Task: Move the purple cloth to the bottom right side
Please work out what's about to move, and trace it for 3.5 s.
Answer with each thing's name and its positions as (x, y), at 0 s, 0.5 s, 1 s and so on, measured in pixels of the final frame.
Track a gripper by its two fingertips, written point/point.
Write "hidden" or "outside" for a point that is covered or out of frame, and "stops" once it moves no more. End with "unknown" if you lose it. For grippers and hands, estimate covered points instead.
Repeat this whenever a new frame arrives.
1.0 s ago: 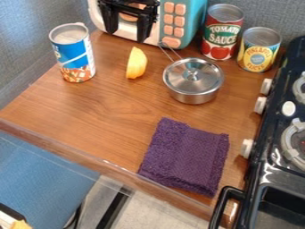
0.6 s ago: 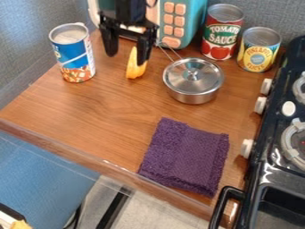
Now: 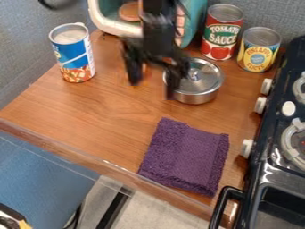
purple cloth: (185, 156) (185, 155) (184, 152) (174, 145) (130, 118) (88, 109) (72, 106) (66, 105)
black robot gripper: (134, 85)/(169, 99) (157, 128)/(195, 143) (159, 137)/(195, 152) (152, 138)/(185, 153) (111, 111)/(138, 126) (71, 103)/(96, 116) (56, 100)/(80, 112) (40, 84)/(65, 97)

